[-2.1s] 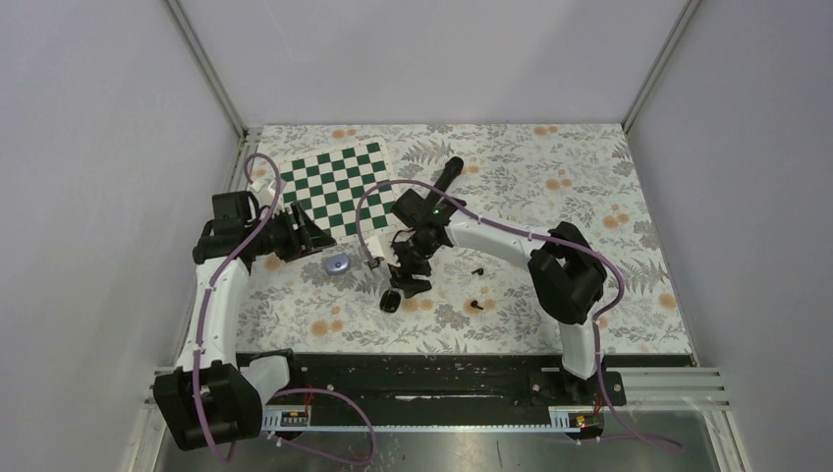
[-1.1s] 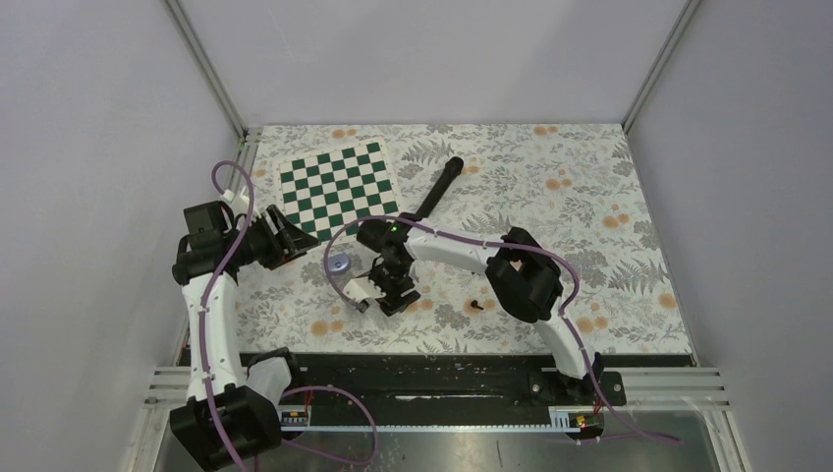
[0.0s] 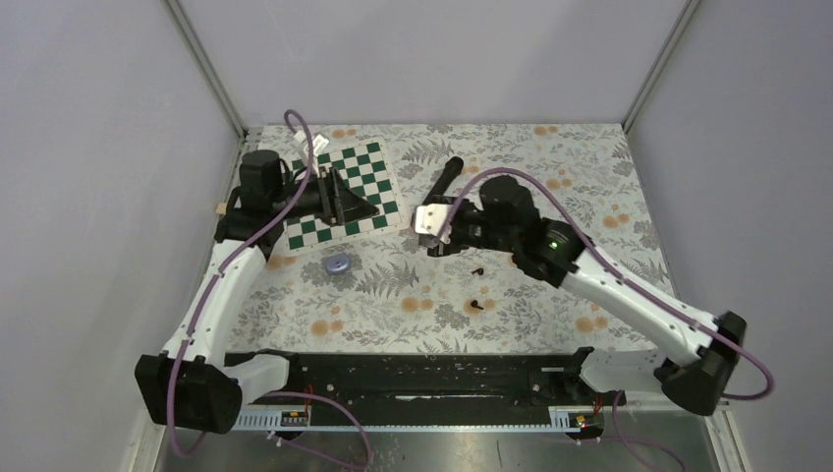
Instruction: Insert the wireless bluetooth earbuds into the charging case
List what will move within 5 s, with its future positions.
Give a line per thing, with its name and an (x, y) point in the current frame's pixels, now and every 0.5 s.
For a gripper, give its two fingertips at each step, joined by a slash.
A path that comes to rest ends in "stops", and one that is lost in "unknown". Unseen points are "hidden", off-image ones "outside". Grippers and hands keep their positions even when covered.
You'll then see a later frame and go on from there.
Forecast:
black charging case: hidden hidden hidden (431, 197) (425, 201) (420, 203) (426, 205) (425, 191) (424, 177) (424, 172) (430, 176)
robot's left gripper: (369, 206)/(378, 208) (404, 183)/(411, 191) (421, 190)/(423, 194) (424, 196)/(425, 201) (421, 210)/(420, 218) (419, 201)/(419, 210) (421, 209)/(421, 217) (423, 195)/(423, 202) (422, 182)/(423, 188) (423, 179)/(424, 184) (418, 176)/(423, 190)
robot's right gripper: (422, 233)/(425, 210) (425, 214)/(433, 192) (419, 202)/(429, 180) (428, 209)/(443, 179) (419, 234)/(427, 207) (422, 208)/(431, 197) (422, 189)/(432, 182) (436, 193)/(442, 186) (433, 190)/(436, 186) stops

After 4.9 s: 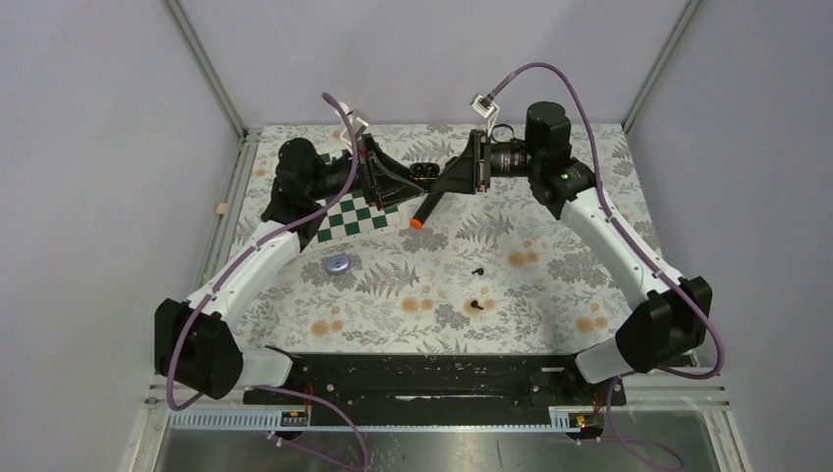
black charging case: (424, 173) (468, 199) (512, 225) (537, 230) (542, 220) (553, 214) (557, 211) (557, 210) (550, 218) (504, 209) (467, 198)
robot's left gripper: (419, 175)/(424, 188) (402, 203)/(411, 221) (431, 263)/(435, 277) (447, 291)/(456, 295) (474, 259)/(474, 270) (479, 257)/(475, 265) (485, 269)/(480, 275) (482, 269)/(479, 273) (463, 264)/(461, 269) (436, 193)/(439, 200) (431, 169)/(436, 175)
robot's right gripper: (430, 187)/(432, 184) (454, 213)/(457, 206) (515, 263)/(521, 256) (539, 239)/(547, 236) (542, 231)/(550, 228) (554, 225)/(562, 225) (557, 218)/(565, 218) (556, 218)/(564, 218) (549, 228)/(556, 226) (504, 230)/(510, 225) (467, 208)/(472, 202)

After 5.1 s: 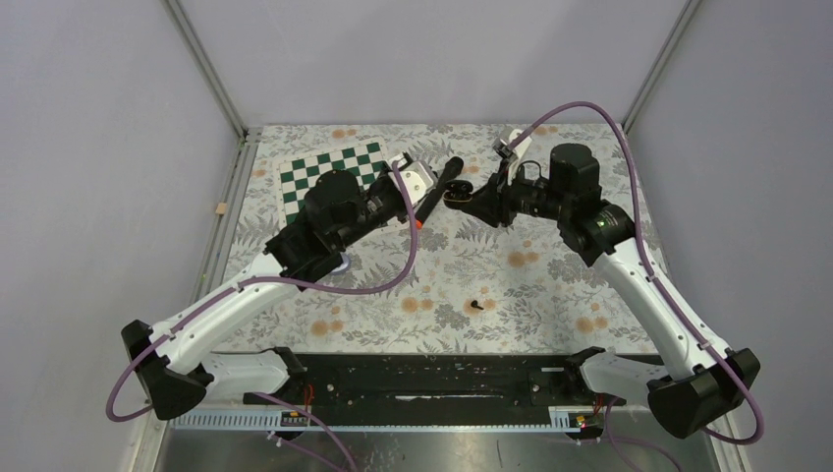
black charging case: (458, 194) (453, 184) (452, 184) (451, 184) (450, 183) (450, 182) (449, 183) (448, 181) stops
robot's left gripper: (433, 170)/(438, 176) (438, 168)/(443, 175) (443, 169)/(447, 176) (443, 172)/(446, 179) (444, 174)/(447, 181) (438, 184)/(441, 190) (440, 186)/(442, 190) (437, 174)/(440, 179) stops
robot's right gripper: (462, 206)/(467, 199) (456, 197)/(461, 190) (454, 199)/(459, 191) (455, 197)/(460, 190) (454, 198)/(459, 191) (454, 193)/(459, 186) (452, 199)/(457, 191) (451, 199)/(456, 189) (451, 192)/(456, 183) stops

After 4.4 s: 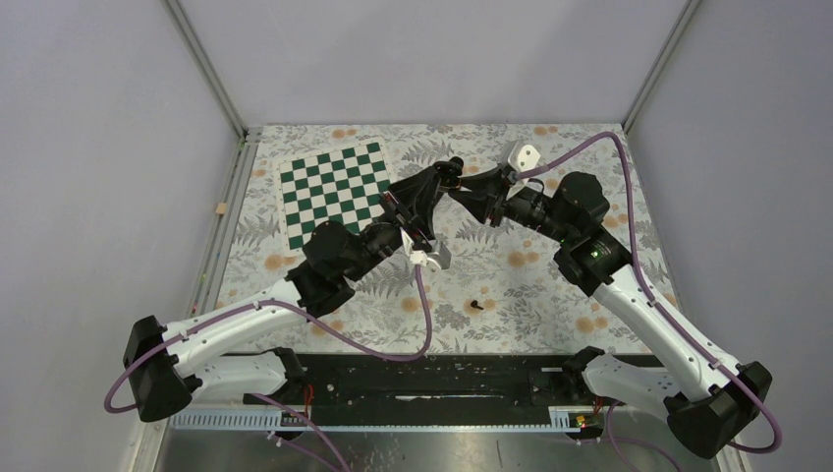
black charging case: (446, 176) (446, 175) (445, 174) (445, 172) (473, 151) (501, 154) (513, 161) (514, 166) (514, 170) stops
robot's left gripper: (436, 170)/(440, 176) (439, 168)/(442, 173) (433, 161)/(445, 180) (412, 137)/(435, 170) (418, 224)/(421, 254) (457, 287)/(461, 301) (479, 308)/(473, 320) (482, 305)/(475, 315) (480, 300)/(477, 304) (466, 314)/(466, 314) (456, 285)/(458, 295)
robot's right gripper: (450, 190)/(455, 181) (450, 190)/(455, 181) (450, 188)/(456, 180) (450, 186)/(456, 178) (476, 164)/(483, 158) (507, 169)/(514, 162) (516, 176)/(524, 169) (517, 181)/(526, 175) (516, 182)/(525, 176) (516, 185)/(524, 180) (512, 189)/(521, 183)

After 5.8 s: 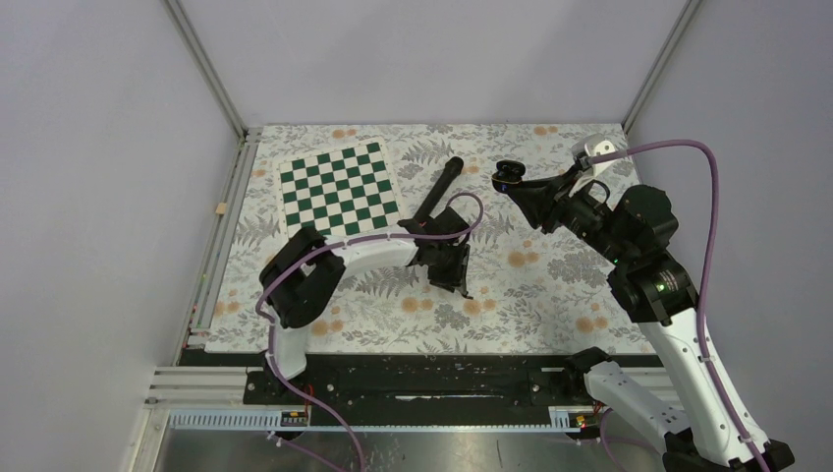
black charging case: (508, 176) (508, 178) (509, 179) (510, 180) (512, 180) (498, 191) (479, 207) (452, 229) stops
black earbud 2: (466, 295) (466, 295) (465, 295) (462, 287) (457, 275) hidden hidden hidden hidden hidden hidden
robot's left gripper: (455, 290)/(465, 291) (458, 290)/(467, 290) (458, 292)/(468, 291) (460, 292)/(466, 291) (454, 274)/(459, 275) (432, 247)/(436, 252) (406, 221)/(408, 228) (434, 215)/(434, 220) (446, 226)/(446, 231) (456, 230)/(456, 235) (457, 226)/(457, 231)
robot's right gripper: (511, 188)/(519, 183) (513, 190)/(520, 185) (512, 191)/(519, 186) (512, 191)/(520, 187) (514, 191)/(522, 187) (515, 195)/(523, 190) (485, 215)/(491, 209) (458, 234)/(461, 227) stops

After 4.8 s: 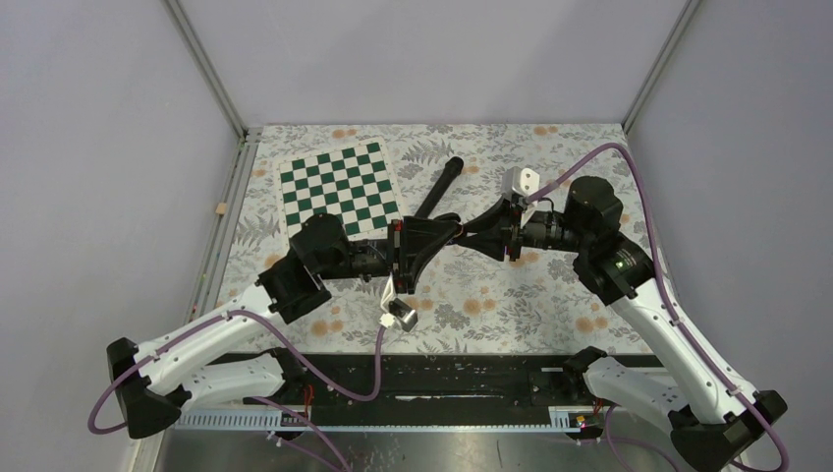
robot's left gripper: (457, 227)/(457, 232) (454, 227)/(454, 232) (454, 227)/(454, 232) (455, 225)/(455, 230) (454, 225)/(453, 230) (451, 219)/(450, 229) (448, 213)/(447, 227) (441, 208)/(441, 224) stops

